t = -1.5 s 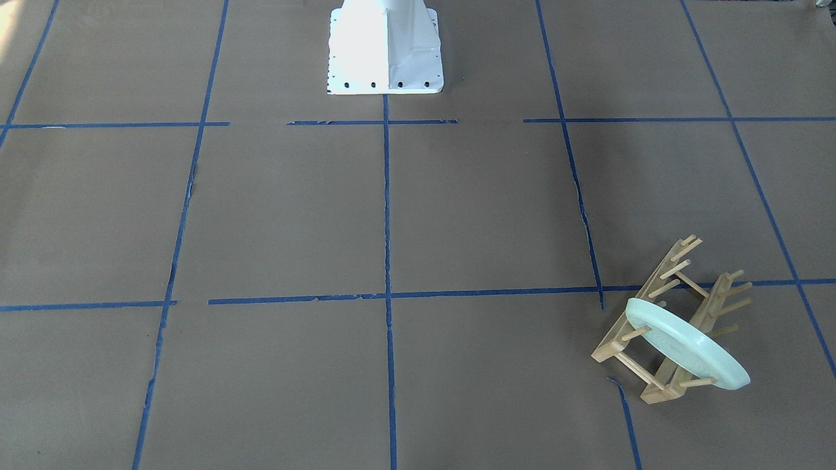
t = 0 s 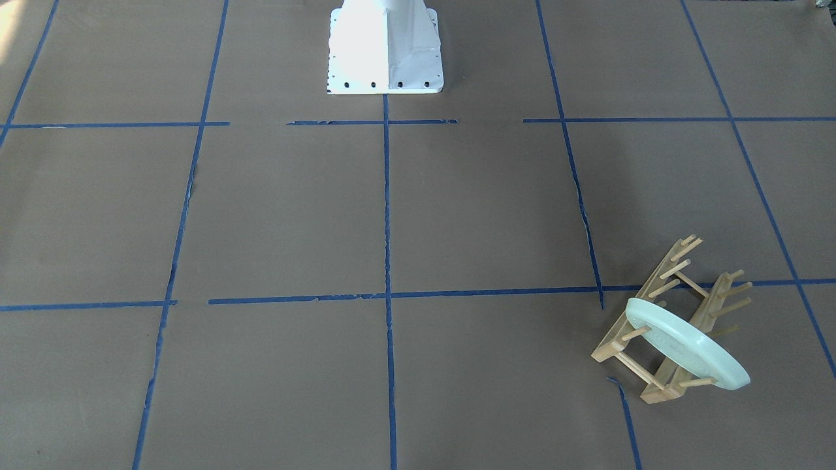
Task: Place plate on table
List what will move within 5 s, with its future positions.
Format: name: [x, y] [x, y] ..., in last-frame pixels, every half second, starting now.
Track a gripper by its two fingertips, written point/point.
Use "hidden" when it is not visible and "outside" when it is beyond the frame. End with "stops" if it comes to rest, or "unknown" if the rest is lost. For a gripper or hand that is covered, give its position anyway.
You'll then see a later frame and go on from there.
light blue plate: [687, 343] [687, 343] [687, 343] [687, 343] [687, 343] [691, 342] [722, 334] [664, 298] [552, 262] [526, 225] [511, 208]
robot's left gripper: outside outside [768, 310]/[778, 338] [715, 328]/[724, 355] [712, 338]/[718, 358] [713, 348]/[714, 350] [770, 341]/[771, 342] [719, 323]/[720, 324] [534, 285]/[534, 286] [478, 243]/[477, 244] [467, 221]/[466, 222]

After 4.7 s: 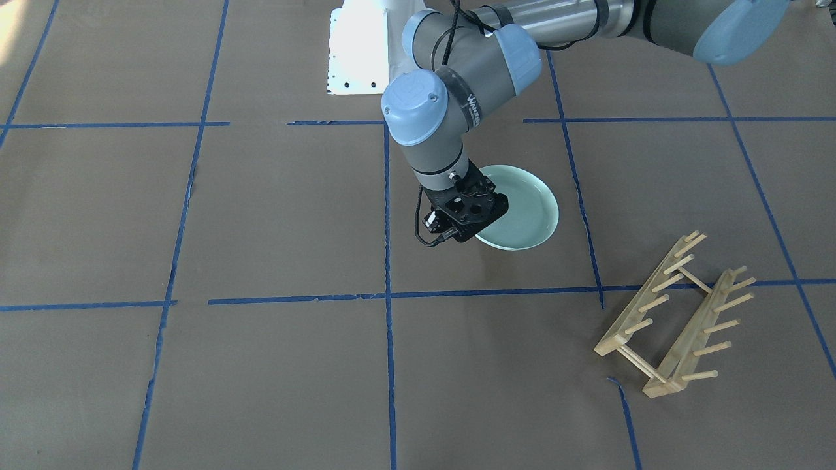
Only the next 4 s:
robot's left gripper: [472, 229]/[471, 230] [466, 218]/[464, 219] [480, 214]/[456, 223] [575, 237]/[519, 241] [804, 262]/[743, 248] outside outside outside outside

